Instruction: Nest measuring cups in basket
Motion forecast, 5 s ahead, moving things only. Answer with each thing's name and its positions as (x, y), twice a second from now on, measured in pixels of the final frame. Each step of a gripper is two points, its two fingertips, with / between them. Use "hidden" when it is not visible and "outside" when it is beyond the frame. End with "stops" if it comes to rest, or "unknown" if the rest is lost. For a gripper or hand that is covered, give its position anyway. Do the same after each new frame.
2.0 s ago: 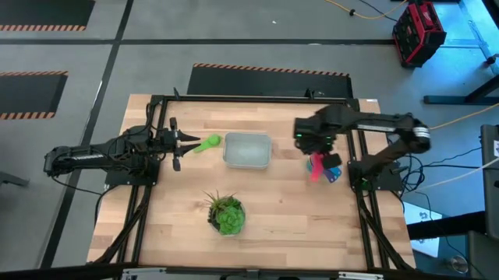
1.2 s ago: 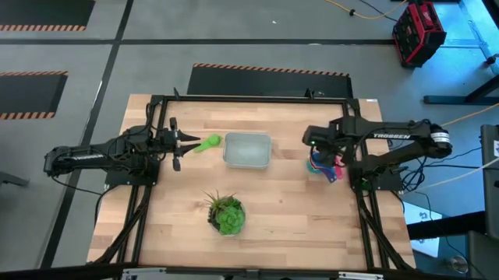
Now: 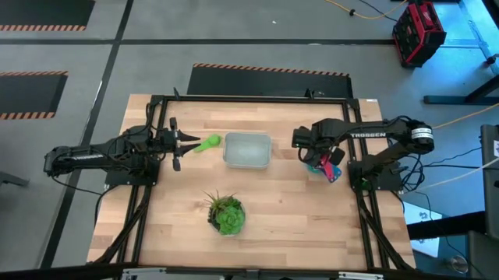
robot's right gripper: (316, 150)/(315, 149) (317, 157)/(316, 157) (317, 157)/(316, 157) (318, 155)/(317, 154) (317, 156)/(316, 155) (317, 156)/(316, 155) (317, 156)/(316, 156) (319, 156)/(318, 155) (319, 156)/(316, 154) (317, 154)/(313, 151) (297, 152)/(293, 148)

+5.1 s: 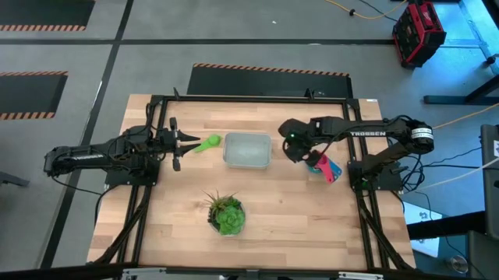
robot's left gripper: (200, 140)/(201, 144) (200, 140)/(201, 144) (198, 130)/(199, 135) (199, 106)/(201, 109) (198, 95)/(201, 99) (197, 90)/(203, 96) (197, 113)/(203, 118) (199, 126)/(204, 131) (201, 135)/(206, 140) (201, 135)/(206, 140) (204, 139)/(209, 144)
robot's right gripper: (291, 151)/(288, 147) (287, 146)/(285, 142) (283, 134)/(281, 129) (280, 127)/(279, 122) stops

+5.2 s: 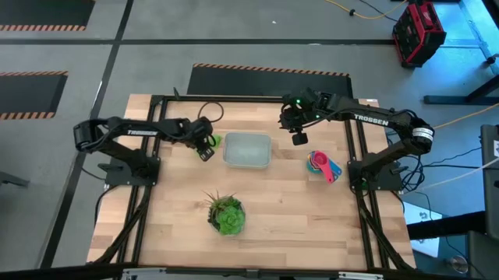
green measuring cup: (208, 143) (208, 143) (208, 143) (208, 143) (208, 143) (208, 143) (208, 142) (209, 141) (215, 136) (222, 129) (229, 119)
robot's left gripper: (204, 142)/(208, 148) (199, 145)/(203, 150) (196, 145)/(200, 151) (195, 145)/(200, 151) (194, 147)/(198, 153) (195, 147)/(199, 152) (195, 147)/(199, 152) (195, 147)/(199, 151) (202, 144)/(205, 148) (211, 137)/(215, 141) (219, 129)/(224, 132)

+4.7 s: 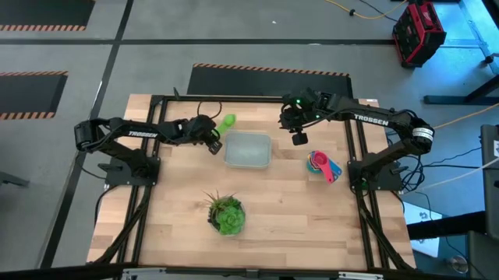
green measuring cup: (225, 125) (232, 115) (241, 110) (247, 117) (248, 124) (249, 129) stops
robot's left gripper: (214, 134)/(218, 138) (224, 124)/(228, 128) (235, 121)/(238, 125) (241, 127)/(243, 132) (243, 132)/(243, 137) (245, 138)/(244, 144) stops
robot's right gripper: (280, 128)/(279, 123) (280, 128)/(279, 123) (280, 128)/(279, 123) (274, 122)/(273, 117) (264, 121)/(263, 116) (260, 120)/(259, 114) (258, 120)/(257, 114) (257, 125)/(255, 119) (254, 127)/(252, 121) (250, 124)/(249, 122) (249, 122)/(249, 122)

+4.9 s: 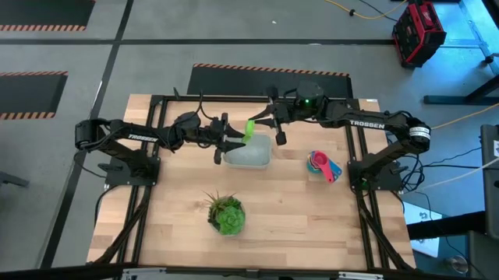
green measuring cup: (249, 131) (250, 125) (250, 119) (251, 119) (259, 118) (282, 124) (309, 141) (323, 149) (327, 150) (327, 154) (325, 160)
robot's left gripper: (247, 137)/(246, 143) (247, 134)/(247, 140) (246, 128)/(247, 134) stops
robot's right gripper: (249, 122)/(249, 122) (249, 114)/(249, 113) (253, 108)/(253, 108) (253, 109)/(253, 108) (255, 108)/(255, 108) (282, 114)/(282, 113) (310, 135)/(310, 134) (324, 141)/(324, 141) (326, 142)/(326, 142) (325, 142)/(325, 142) (324, 153)/(324, 153)

